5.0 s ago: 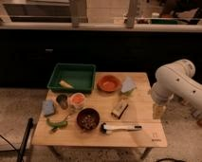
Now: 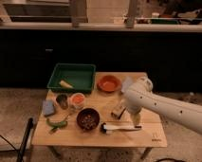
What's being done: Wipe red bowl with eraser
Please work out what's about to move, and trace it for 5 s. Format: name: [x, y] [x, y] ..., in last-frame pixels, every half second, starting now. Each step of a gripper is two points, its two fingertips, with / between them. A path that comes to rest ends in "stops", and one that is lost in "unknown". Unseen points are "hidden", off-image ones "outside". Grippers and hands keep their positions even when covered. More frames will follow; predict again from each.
robot's right gripper: [135, 125]/[123, 106] [135, 125]/[122, 107] [134, 125]/[120, 108] [134, 125]/[119, 109] [134, 125]/[118, 110] [133, 125]/[117, 110] [134, 124]/[117, 111] [133, 124]/[116, 111] [130, 120]/[114, 107] [128, 117]/[113, 104] [128, 118]/[113, 105]

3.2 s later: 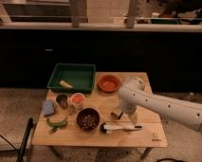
white and black eraser: [120, 109] [120, 109] [120, 109] [120, 109] [120, 109] [120, 109] [121, 108] [121, 106] [121, 104] [122, 102] [122, 100]
robot's right gripper: [134, 124]/[116, 111] [132, 122]/[115, 110] [129, 118]/[113, 105] [128, 117]/[112, 104] [129, 118]/[114, 105] [129, 118]/[115, 105] [125, 115]/[120, 110] [125, 113]/[125, 112] [126, 113]/[125, 112] [127, 109]/[126, 108] [127, 105]/[126, 104]

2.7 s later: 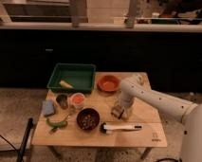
white and black eraser: [120, 109] [121, 107] [121, 105] [122, 103] [122, 101] [122, 99] [123, 97] [123, 95] [124, 93] [123, 91] [122, 90]
robot's right gripper: [127, 117]/[116, 107] [125, 113]/[122, 111] [126, 113]/[125, 112] [126, 112]/[125, 111] [128, 108]/[127, 107] [127, 105]/[126, 104] [126, 101]/[125, 100] [125, 97]/[124, 96] [125, 94]/[124, 94] [125, 92]/[124, 92] [123, 90]/[122, 89]

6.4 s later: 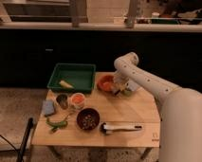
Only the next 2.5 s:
white and black eraser: [120, 87] [119, 86] [116, 84] [114, 84] [111, 83] [111, 83]
robot's right gripper: [119, 87]/[118, 86] [119, 86]/[118, 85] [116, 85]/[115, 84] [113, 84]/[112, 83] stops

